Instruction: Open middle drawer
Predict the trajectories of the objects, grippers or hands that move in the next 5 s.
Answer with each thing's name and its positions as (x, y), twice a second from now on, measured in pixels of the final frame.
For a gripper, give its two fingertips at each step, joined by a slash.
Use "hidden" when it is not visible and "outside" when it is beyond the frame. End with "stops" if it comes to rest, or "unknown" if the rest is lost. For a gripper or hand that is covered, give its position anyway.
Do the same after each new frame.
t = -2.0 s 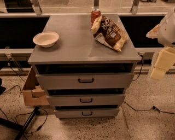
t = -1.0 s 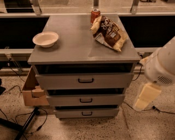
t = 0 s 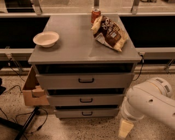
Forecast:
robot gripper: (122, 137)/(124, 98) (120, 135)/(122, 97) (116, 131)/(115, 96) (113, 124)/(112, 92) (110, 120)/(110, 91) (107, 119)/(107, 91) (105, 118)/(105, 92) (104, 117)/(104, 91) (103, 116)/(102, 91) (102, 115)/(102, 93) (102, 111)/(102, 98)

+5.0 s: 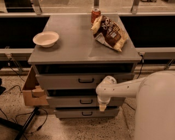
robot gripper: (102, 111)/(102, 98) (107, 110)/(106, 102) (106, 115)/(105, 99) (106, 119)/(105, 94) (106, 121)/(104, 94) (105, 121)/(104, 94) (105, 121)/(104, 94) (104, 118)/(103, 94) (103, 114)/(102, 95) (102, 109)/(102, 98) (103, 104)/(103, 100)

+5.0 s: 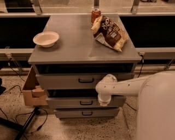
gray drawer with black handle: (86, 99) (86, 99) (86, 99) (86, 101) (86, 104) (86, 107) (86, 107) stops
robot gripper: (103, 104)/(103, 100) (103, 115)/(103, 95) (103, 118)/(103, 93) (103, 116)/(103, 99) (106, 113)/(105, 109) (107, 118)/(106, 113) (106, 116)/(106, 112) (106, 118)/(106, 110) (106, 122)/(106, 104) (106, 126)/(106, 100) (108, 129)/(108, 102)

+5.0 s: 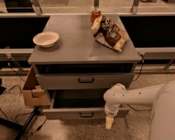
gray drawer with black handle: (86, 105) (86, 109) (86, 112) (86, 113) (87, 116) (87, 118) (86, 121) (86, 121) (86, 122) (86, 124) (86, 125)
robot gripper: (108, 129)/(108, 102) (110, 130)/(110, 117) (111, 128)/(111, 123) (112, 131)/(112, 126) (114, 136)/(114, 131) (116, 139)/(115, 136) (117, 139)/(116, 139) (117, 139)/(116, 138) (119, 139)/(115, 136) (120, 139)/(118, 139) (120, 139)/(119, 139)

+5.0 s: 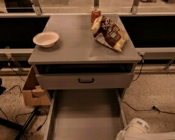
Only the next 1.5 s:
robot gripper: (120, 139)/(119, 139) (120, 139)/(119, 134) (120, 139)/(119, 127) (121, 139)/(119, 124)

